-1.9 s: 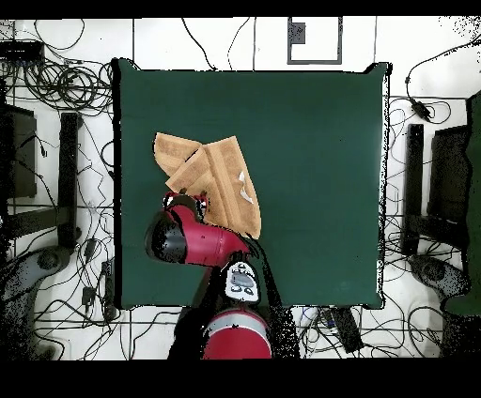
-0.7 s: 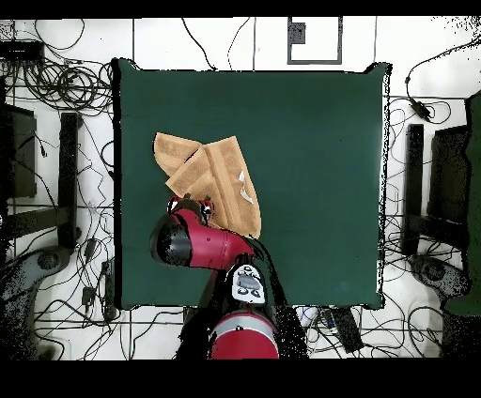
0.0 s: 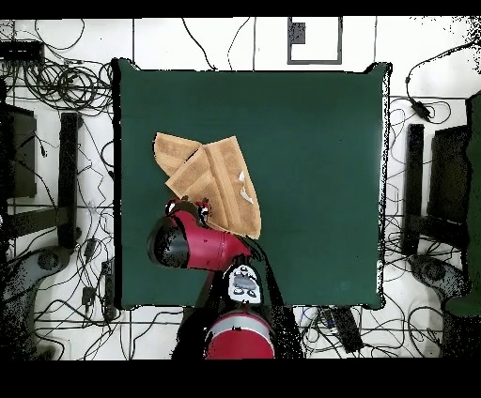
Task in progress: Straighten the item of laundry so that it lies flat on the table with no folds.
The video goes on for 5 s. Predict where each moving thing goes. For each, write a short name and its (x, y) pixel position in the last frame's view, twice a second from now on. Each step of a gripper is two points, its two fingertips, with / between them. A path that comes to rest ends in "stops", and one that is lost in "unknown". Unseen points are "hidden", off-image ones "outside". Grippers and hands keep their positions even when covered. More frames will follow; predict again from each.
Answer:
gripper: (189, 197)/(204, 199) (181, 202)/(195, 203) (175, 209)/(189, 210) (182, 218)/(196, 218) (182, 218)/(196, 218) (183, 221)/(197, 221) (172, 225)/(187, 225) (176, 226)/(191, 226) (187, 232)/(201, 233) (190, 236)/(204, 236) (189, 236)/(203, 236)

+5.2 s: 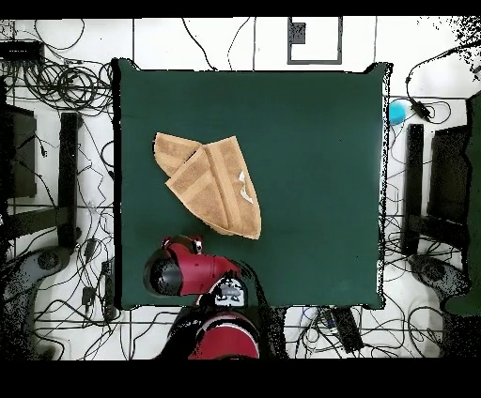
gripper: (187, 236)/(201, 236) (171, 234)/(185, 234) (165, 227)/(180, 228) (188, 216)/(203, 218) (201, 215)/(216, 217) (201, 221)/(215, 223) (201, 223)/(214, 224) (198, 223)/(212, 224) (187, 223)/(198, 223) (193, 221)/(193, 221) (194, 221)/(194, 221)

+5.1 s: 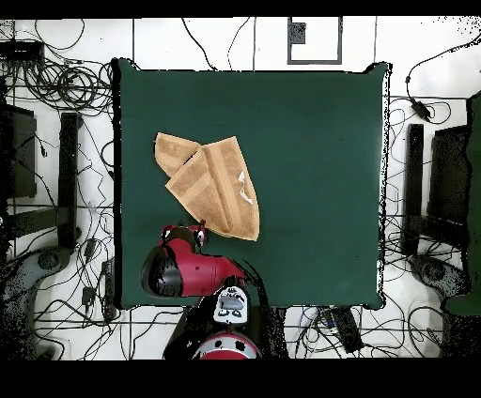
gripper: (189, 221)/(199, 221) (187, 221)/(201, 221) (186, 221)/(200, 221) (194, 219)/(209, 221) (204, 220)/(219, 222) stops

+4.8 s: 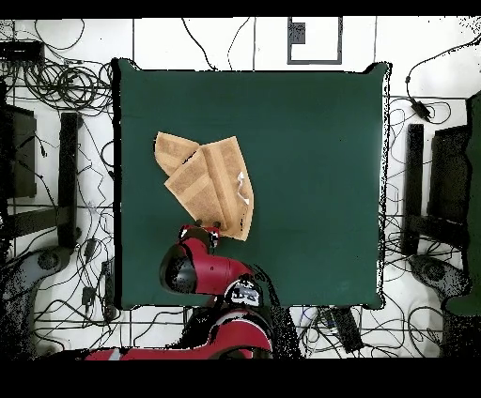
gripper: (202, 221)/(215, 223) (200, 220)/(213, 222) (196, 219)/(209, 222) (195, 218)/(208, 221) (192, 218)/(206, 220) (181, 216)/(194, 220) (176, 215)/(189, 218) (177, 213)/(191, 217) (183, 213)/(183, 213) stops

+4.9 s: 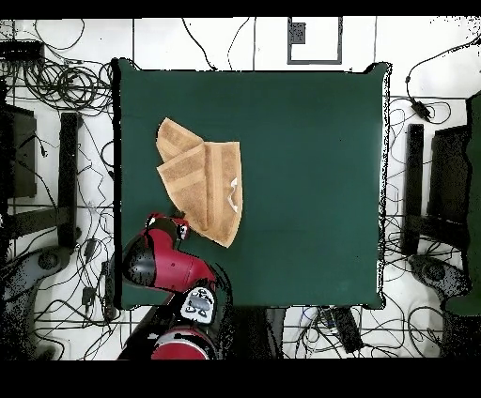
gripper: (181, 212)/(181, 212) (184, 220)/(184, 220) (198, 219)/(198, 219) (239, 216)/(239, 216) (256, 235)/(256, 235) (258, 227)/(258, 227) (228, 224)/(228, 224) (221, 225)/(221, 225) stops

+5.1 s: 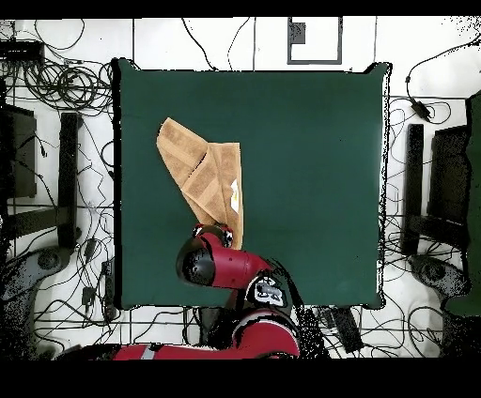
gripper: (220, 225)/(222, 225) (222, 231)/(230, 232) (231, 235)/(238, 238) (244, 231)/(244, 231) (246, 231)/(246, 231) (248, 228)/(248, 228) (244, 227)/(244, 227) (242, 223)/(242, 223) (242, 221)/(242, 221) (246, 221)/(246, 221) (252, 221)/(254, 222)

